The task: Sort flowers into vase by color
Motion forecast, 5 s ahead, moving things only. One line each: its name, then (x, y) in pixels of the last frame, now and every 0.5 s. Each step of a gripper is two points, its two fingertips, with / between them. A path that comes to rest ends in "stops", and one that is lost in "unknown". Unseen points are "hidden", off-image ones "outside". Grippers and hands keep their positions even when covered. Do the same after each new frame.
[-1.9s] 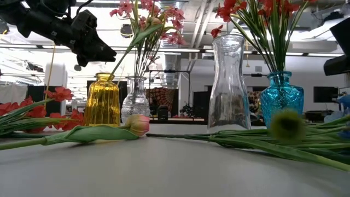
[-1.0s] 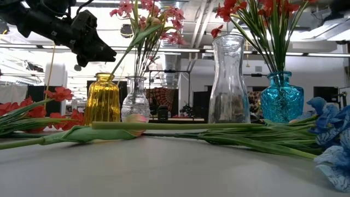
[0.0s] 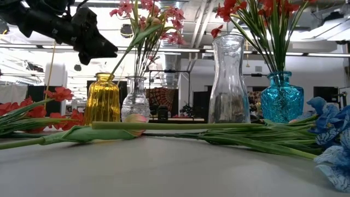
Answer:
robot's left gripper: (118, 54)/(118, 49) (121, 26)/(120, 20) (117, 10)/(115, 3) outside outside outside outside outside outside outside outside

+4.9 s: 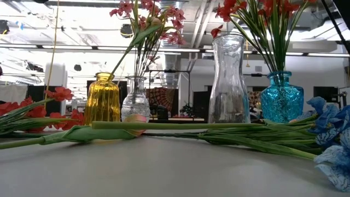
pink flower bunch: hidden hidden hidden (112, 15) (112, 23) (112, 29) (114, 29) (112, 30) (110, 31) stops
robot's left gripper: outside outside outside outside (102, 2)/(102, 1) (111, 9)/(111, 9) (123, 24)/(123, 24) (131, 41)/(131, 40) (129, 60)/(133, 56) (129, 59)/(133, 54) (125, 45)/(127, 39)
robot's right gripper: outside outside outside outside outside outside (228, 0)/(228, 5) (224, 6)/(224, 11) outside/(225, 5) stops

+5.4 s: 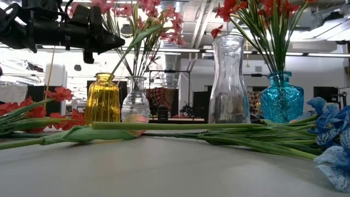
pink flower bunch: (109, 32) (121, 30) (124, 32) (125, 32) (126, 31) (125, 33) (122, 33) (118, 33) (114, 34) stops
robot's left gripper: (125, 42)/(125, 42) (135, 37)/(135, 37) (135, 45)/(136, 43) (134, 44)/(136, 40) (136, 40)/(136, 40) (134, 48)/(134, 47) (128, 46)/(131, 41) (103, 51)/(104, 44) (79, 60)/(75, 45) (37, 56)/(48, 34) outside/(12, 66)
robot's right gripper: (224, 0)/(224, 5) (224, 0)/(225, 6) (224, 0)/(225, 6) (224, 0)/(224, 5) outside/(224, 5) outside/(224, 5) outside outside outside outside outside

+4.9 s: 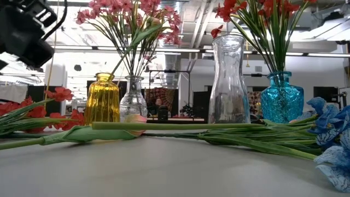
red flower bunch: (34, 116) (34, 116) (36, 117) (43, 119) (49, 113) (61, 79) (95, 15) hidden hidden hidden hidden
robot's left gripper: outside/(12, 57) outside/(22, 94) (4, 136)/(36, 122) (27, 134)/(43, 127) (43, 125)/(44, 125) (65, 84)/(65, 84) (80, 3)/(80, 3) outside outside outside outside
robot's right gripper: outside outside/(243, 6) (244, 1)/(244, 8) (245, 3)/(244, 9) (247, 6)/(246, 12) (247, 6)/(246, 12) (247, 6)/(246, 12) outside outside outside outside

